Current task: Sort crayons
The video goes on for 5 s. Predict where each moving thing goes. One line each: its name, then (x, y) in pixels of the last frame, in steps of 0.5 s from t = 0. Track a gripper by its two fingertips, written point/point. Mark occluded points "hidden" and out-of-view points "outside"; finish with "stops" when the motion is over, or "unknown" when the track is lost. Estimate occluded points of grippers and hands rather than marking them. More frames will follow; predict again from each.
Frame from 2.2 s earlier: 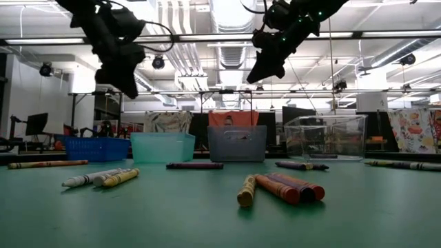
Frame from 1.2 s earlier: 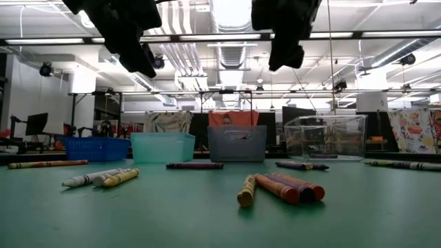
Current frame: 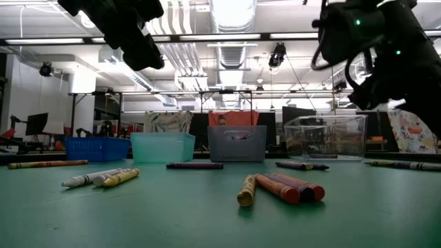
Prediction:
white crayon: (423, 166) (423, 166) (423, 166) (423, 166) (423, 166) (409, 155) (329, 99) (224, 60) (179, 80) hidden hidden
robot's left gripper: (159, 65)/(156, 59) (160, 63)/(157, 58) (163, 65)/(161, 60) (164, 65)/(161, 60) (164, 64)/(161, 60) (167, 60)/(165, 56) (160, 19)/(156, 14) (153, 2)/(151, 0) (154, 10)/(154, 8) (150, 20)/(150, 17) (137, 46)/(138, 42)
robot's right gripper: outside outside outside outside outside outside (314, 89)/(314, 89) (216, 54)/(216, 54) (174, 88)/(174, 88) (171, 103)/(171, 103) (169, 102)/(174, 105)

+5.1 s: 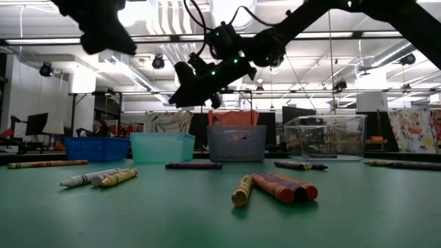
orange crayon: (59, 163) (59, 163) (59, 163) (59, 163) (59, 163) (61, 162) (81, 142) (119, 96) (146, 61) (152, 60) (117, 100)
yellow crayon: (37, 164) (37, 164) (37, 164) (37, 164) (37, 164) (32, 164) (24, 164) stops
robot's left gripper: (133, 56)/(134, 52) (111, 106)/(113, 104) (90, 142)/(94, 142) (78, 151)/(81, 153) (74, 161)/(77, 163) (78, 163)/(78, 163) (98, 142)/(98, 142) (136, 83)/(136, 83) (155, 51)/(155, 51) (161, 46)/(161, 46) (119, 98)/(119, 98)
robot's right gripper: (171, 100)/(177, 103) (194, 93)/(198, 95) (192, 82)/(195, 85) (192, 82)/(195, 85) (193, 85)/(196, 87) (193, 86)/(196, 88) (205, 96)/(208, 98) (216, 115)/(218, 117) (211, 87)/(212, 91) (236, 34)/(235, 39) (239, 39)/(239, 45)

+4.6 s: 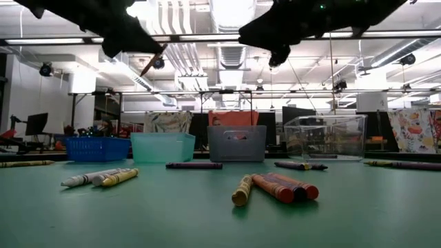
orange crayon: (154, 60) (108, 110) (102, 134) hidden hidden hidden hidden hidden hidden hidden hidden
robot's left gripper: (160, 53)/(160, 53) (112, 106)/(112, 106) (105, 132)/(106, 132) (104, 132)/(107, 132) (116, 129)/(118, 129) (138, 110)/(140, 110) (148, 102)/(149, 102) (149, 101)/(151, 101) stops
robot's right gripper: (239, 35)/(238, 40) (239, 39)/(239, 45) (239, 41)/(239, 47) (239, 41)/(239, 47) (239, 42)/(239, 48) (244, 54)/(245, 62) (311, 96)/(316, 102) (408, 115)/(416, 117) outside outside outside

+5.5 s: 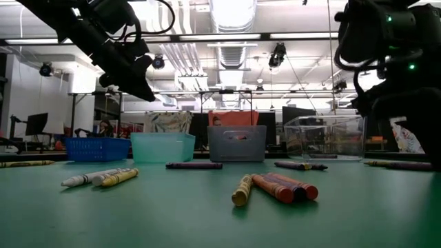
purple crayon: (415, 166) (369, 135) (323, 103) (305, 98) (319, 126) (317, 146) (317, 155) stops
robot's left gripper: (151, 99)/(152, 99) (153, 97)/(155, 97) (153, 96)/(155, 96) (153, 97)/(155, 96) (153, 97)/(155, 96) (152, 98)/(154, 97) (129, 117)/(131, 117) (74, 135)/(77, 136) (53, 140)/(57, 141) (40, 151)/(47, 153) (36, 161)/(44, 163)
robot's right gripper: outside (320, 104)/(320, 104) (271, 88)/(271, 88) (316, 104)/(316, 104) (324, 135)/(324, 135) (314, 134)/(318, 133) (302, 120)/(309, 119) (269, 80)/(274, 82) (261, 81)/(265, 82) stops

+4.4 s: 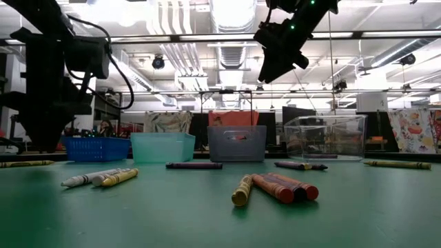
yellow crayon: (24, 164) (24, 164) (24, 164) (59, 146) (120, 102) (185, 52) (191, 55) (195, 64) (217, 91) hidden hidden
robot's left gripper: (40, 150)/(47, 152) (37, 158)/(45, 160) (41, 164)/(44, 165) (68, 149)/(68, 149) (162, 61)/(162, 61) (189, 40)/(189, 40) (196, 40)/(196, 40) (194, 41)/(195, 37) (171, 40)/(172, 36) (158, 33)/(159, 28) (160, 43)/(162, 39)
robot's right gripper: (261, 81)/(265, 83) (260, 81)/(265, 83) (261, 81)/(266, 83) (262, 84)/(266, 86) (226, 63)/(228, 68) (197, 49)/(199, 57) (185, 52)/(187, 57) (188, 57)/(188, 57) (221, 97)/(222, 97) (240, 132)/(240, 131) (240, 129)/(243, 128)

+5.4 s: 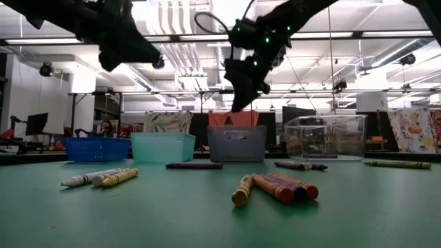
robot's left gripper: (157, 61)/(158, 56) (143, 83)/(144, 75) (95, 95)/(98, 83) outside outside outside outside outside outside outside outside
robot's right gripper: (233, 111)/(236, 111) (224, 92)/(226, 92) (236, 93)/(236, 93) (246, 94)/(245, 94) (265, 96)/(263, 97) (268, 93)/(266, 94) (266, 92)/(264, 93) (264, 92)/(263, 93) (263, 92)/(261, 93) (265, 97)/(263, 98) (268, 105)/(266, 105)

